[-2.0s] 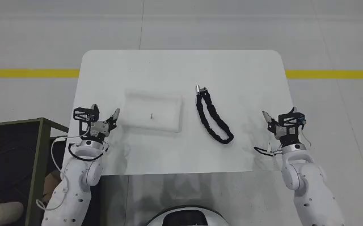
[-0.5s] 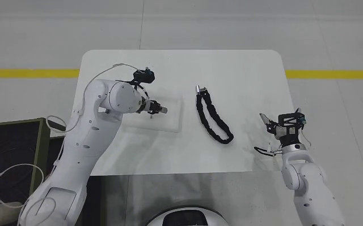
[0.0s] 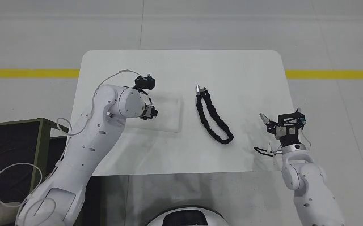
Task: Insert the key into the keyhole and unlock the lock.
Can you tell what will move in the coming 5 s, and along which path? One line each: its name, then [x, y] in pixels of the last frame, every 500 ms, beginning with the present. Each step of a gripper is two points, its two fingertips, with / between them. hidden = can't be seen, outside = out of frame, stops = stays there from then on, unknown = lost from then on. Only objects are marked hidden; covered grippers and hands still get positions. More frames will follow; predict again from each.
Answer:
small silver key: [151, 116] hidden hidden hidden [143, 90] stops
white foam block: [153, 112] [150, 109] [147, 106] stops
black sleeved chain lock: [213, 115] [213, 115] [213, 115] [213, 115] [213, 115] [213, 115] [213, 115] [213, 115] [213, 115] [211, 116] [213, 106]
robot's left gripper: [148, 113]/[157, 114] [151, 114]/[152, 114] [141, 102]/[141, 102] [142, 87]/[142, 87] [139, 90]/[138, 90] stops
robot's right gripper: [259, 114]/[297, 109] [259, 114]/[297, 109] [259, 114]/[297, 109] [259, 114]/[297, 109] [257, 114]/[294, 108] [200, 108]/[227, 94] [194, 121]/[218, 106] [183, 113]/[205, 102] [191, 104]/[204, 100] [197, 100]/[198, 99] [207, 85]/[208, 85]

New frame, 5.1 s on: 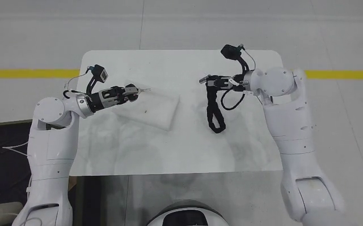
small silver key: [143, 90] [144, 86] [158, 94] [167, 108] [169, 110] [168, 110] [167, 107] [166, 104] [167, 105] stops
black sleeved chain lock: [213, 104] [208, 106] [203, 114] [194, 123] [193, 122] [191, 124] [193, 120] [195, 116] [193, 118] [192, 119] [191, 120]
robot's left gripper: [139, 90]/[138, 90] [139, 86]/[139, 85] [155, 100]/[155, 99] [161, 107]/[161, 107] [164, 108]/[163, 108] [164, 108]/[164, 108] [164, 107]/[163, 106] [162, 105]/[161, 104] [164, 105]/[164, 105] stops
robot's right gripper: [208, 84]/[209, 84] [206, 89]/[206, 90] [207, 98]/[207, 98] [194, 112]/[194, 112] [191, 113]/[191, 113] [190, 113]/[190, 113] [191, 112]/[191, 112] [193, 109]/[193, 109] [191, 110]/[190, 109] stops

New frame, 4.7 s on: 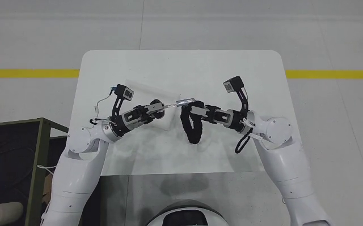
small silver key: [168, 106] [168, 106] [168, 106] [169, 107] [171, 105] [171, 106] [171, 107] [174, 110] [178, 113] [188, 101] [196, 101]
black sleeved chain lock: [192, 120] [190, 121] [189, 121] [188, 121] [191, 121] [193, 120] [193, 121] [194, 123] [197, 124] [201, 121] [202, 124]
robot's left gripper: [164, 105]/[164, 105] [164, 104]/[164, 104] [165, 104]/[165, 104] [166, 105]/[166, 105] [168, 106]/[168, 106] [164, 111]/[153, 103] [168, 110]/[168, 110] [173, 115]/[173, 115] [175, 119]/[176, 120] [179, 112]/[180, 113] [146, 92]/[155, 111]
robot's right gripper: [190, 110]/[190, 110] [189, 110]/[189, 110] [188, 110]/[188, 110] [187, 111]/[187, 111] [186, 112]/[186, 112] [192, 108]/[191, 108] [191, 110]/[191, 110] [194, 110]/[194, 110] [196, 111]/[196, 111] [205, 105]/[205, 105] [211, 101]/[211, 102]

